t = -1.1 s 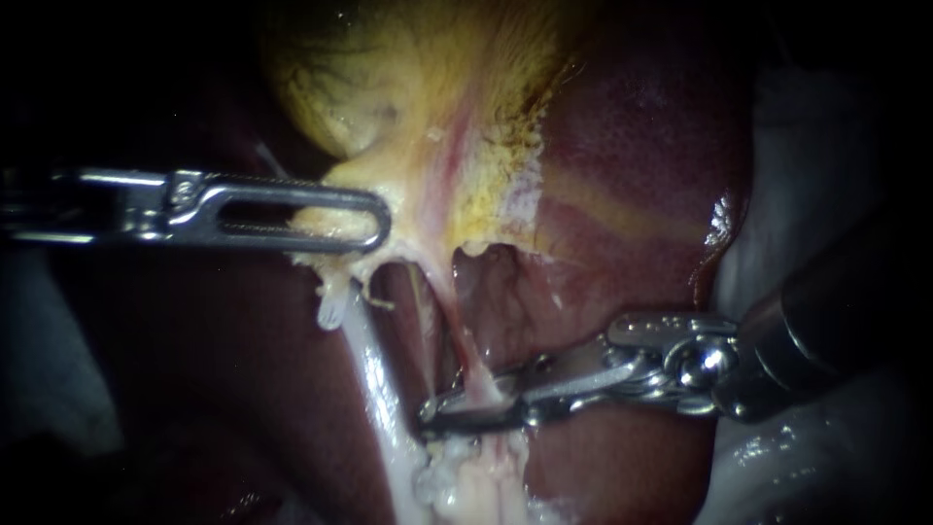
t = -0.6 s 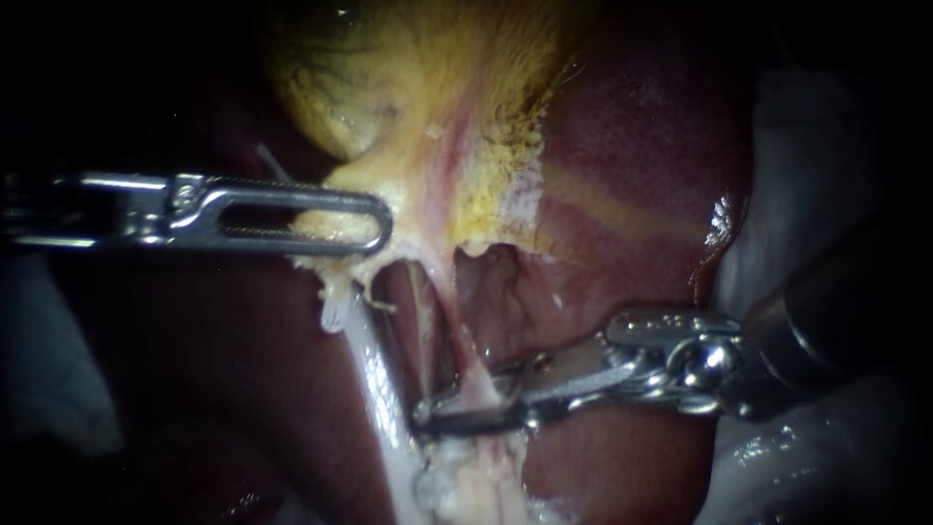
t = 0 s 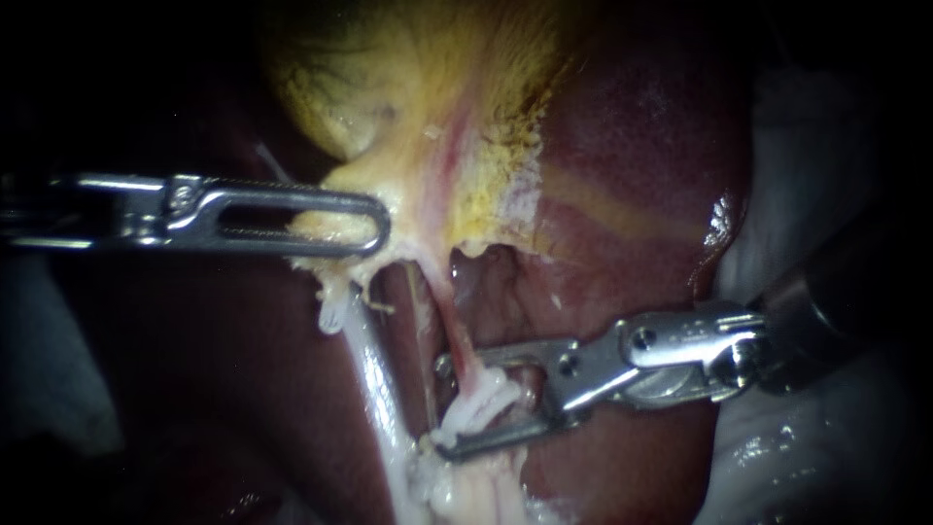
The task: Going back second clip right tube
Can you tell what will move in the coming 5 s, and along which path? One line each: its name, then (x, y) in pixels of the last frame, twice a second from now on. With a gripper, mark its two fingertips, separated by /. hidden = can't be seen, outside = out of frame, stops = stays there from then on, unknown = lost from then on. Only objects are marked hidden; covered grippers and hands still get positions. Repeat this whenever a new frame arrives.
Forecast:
white surgical clip: (471, 401) (484, 401) (490, 383) (488, 374) (455, 400) (436, 405) (449, 408) (453, 408) (455, 408) (455, 407) (464, 408)
white surgical clip: (481, 416) (496, 410) (497, 405) (493, 403) (466, 414) (446, 416) (453, 426) (461, 423) (464, 424) (464, 423) (472, 424)
thin reddish tube: (458, 340) (465, 337) (471, 330) (470, 326) (444, 336) (430, 340) (450, 341) (453, 341) (452, 341) (452, 341) (465, 346)
left gripper: (389, 225)/(383, 232) (389, 225)/(383, 232) (389, 225)/(383, 233) (389, 227)/(383, 234) (389, 230)/(383, 238) (392, 232)/(385, 239) (394, 233)/(386, 241) (392, 232)/(385, 239) (389, 230)/(383, 238) (389, 230)/(383, 238) (404, 242)/(397, 249)
right gripper: (439, 363)/(439, 452) (472, 365)/(477, 456) (483, 335)/(488, 428) (485, 319)/(488, 412) (454, 356)/(444, 446) (437, 365)/(415, 448) (399, 389)/(397, 467) (437, 357)/(442, 435) (506, 283)/(512, 370) (536, 246)/(547, 346) (557, 229)/(566, 331)

